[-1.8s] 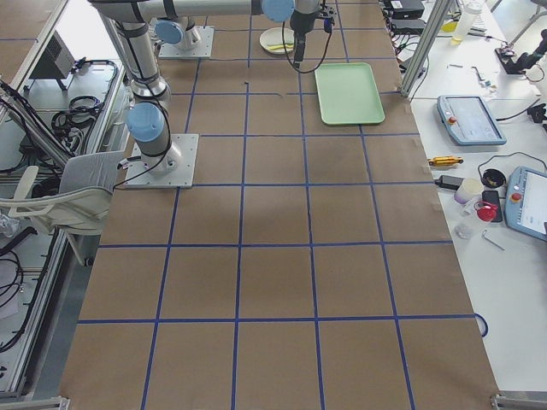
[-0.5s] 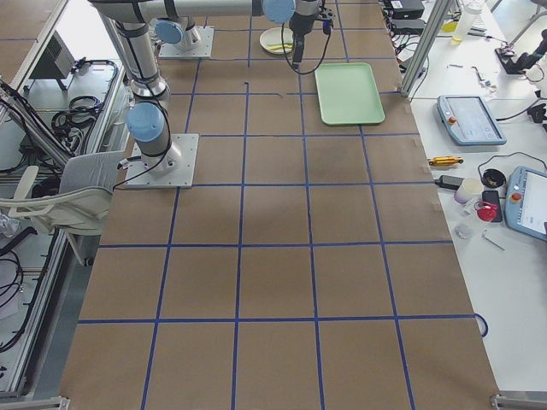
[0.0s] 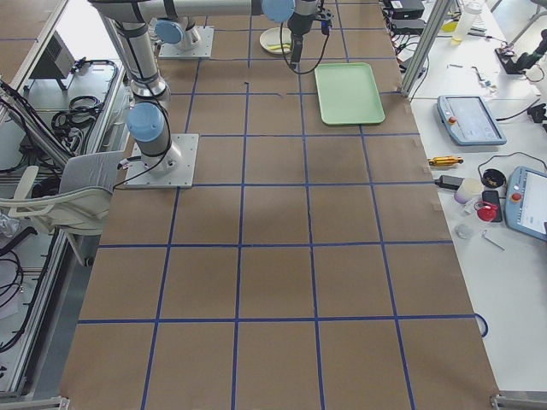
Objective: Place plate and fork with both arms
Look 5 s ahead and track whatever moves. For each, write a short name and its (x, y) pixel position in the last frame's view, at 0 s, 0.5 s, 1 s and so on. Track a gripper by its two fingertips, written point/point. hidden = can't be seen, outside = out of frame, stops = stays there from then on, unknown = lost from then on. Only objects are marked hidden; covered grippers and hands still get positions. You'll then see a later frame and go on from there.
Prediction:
white round plate: (277, 40) (277, 40) (277, 40) (277, 40) (277, 40) (277, 40) (277, 40) (277, 40) (279, 38) (288, 36) (308, 44)
yellow plastic fork: (278, 46) (278, 46) (278, 46) (278, 46) (278, 46) (278, 46) (278, 46) (279, 44) (281, 42) (289, 41) (308, 49)
robot's left gripper: outside/(282, 7) outside/(281, 6) outside/(280, 7) (284, 0)/(285, 11) (282, 10)/(282, 19) (277, 19)/(277, 26) (274, 24)/(274, 31) (277, 27)/(277, 28) (282, 20)/(282, 21) (288, 15)/(288, 15) (305, 28)/(306, 28)
robot's right gripper: (293, 51)/(292, 68) (292, 52)/(291, 68) (290, 55)/(290, 72) (289, 58)/(289, 74) (290, 59)/(289, 76) (291, 60)/(290, 77) stops

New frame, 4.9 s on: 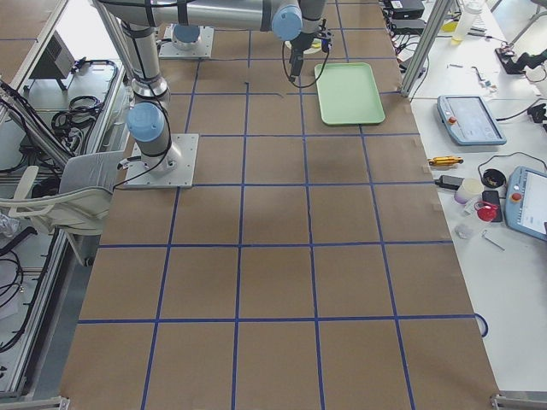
white round plate: (306, 42) (321, 57) (336, 73) (342, 82) (342, 85) stops
yellow plastic fork: (307, 47) (322, 63) (337, 79) (343, 89) (342, 91) (341, 94) stops
robot's left gripper: (303, 26)/(303, 27) (322, 43)/(322, 44) (334, 62)/(334, 62) (336, 71)/(336, 71) (336, 74)/(337, 74) (340, 60)/(344, 64) (324, 30)/(324, 40) (310, 14)/(309, 25) stops
robot's right gripper: (291, 64)/(291, 80) (289, 65)/(288, 81) (288, 64)/(287, 81) (288, 64)/(287, 80) (288, 64)/(288, 80) (301, 62)/(301, 79) (319, 61)/(318, 77) (333, 67)/(332, 80) (340, 80)/(339, 88) (340, 87)/(340, 93) (339, 90)/(338, 96)

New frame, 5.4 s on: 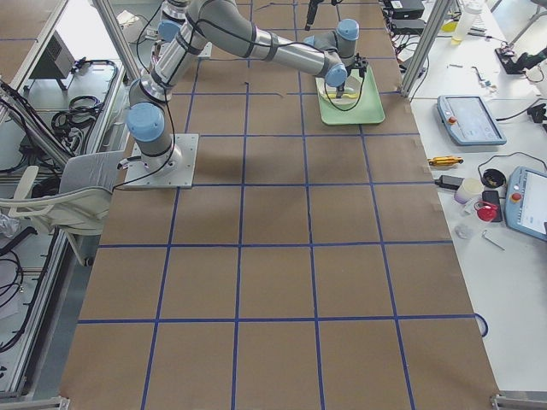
yellow plastic fork: (341, 96) (341, 95) (342, 93) (344, 96) (347, 102) (350, 109) (350, 113) (350, 117) stops
robot's left gripper: (308, 17)/(307, 28) (308, 17)/(307, 28) (307, 18)/(306, 29) (307, 19)/(305, 30) (306, 20)/(304, 31) (303, 22)/(302, 33) (302, 23)/(300, 35) (302, 22)/(301, 33) (302, 12)/(301, 24) outside/(293, 6) outside/(302, 8)
robot's right gripper: (338, 92)/(338, 98) (337, 93)/(337, 98) (337, 95)/(337, 96) (340, 83)/(340, 84) (346, 89)/(346, 90) (344, 107)/(344, 109) (345, 111)/(345, 113) (343, 104)/(344, 117) (319, 91)/(322, 108) (301, 70)/(303, 87) (290, 50)/(290, 67)

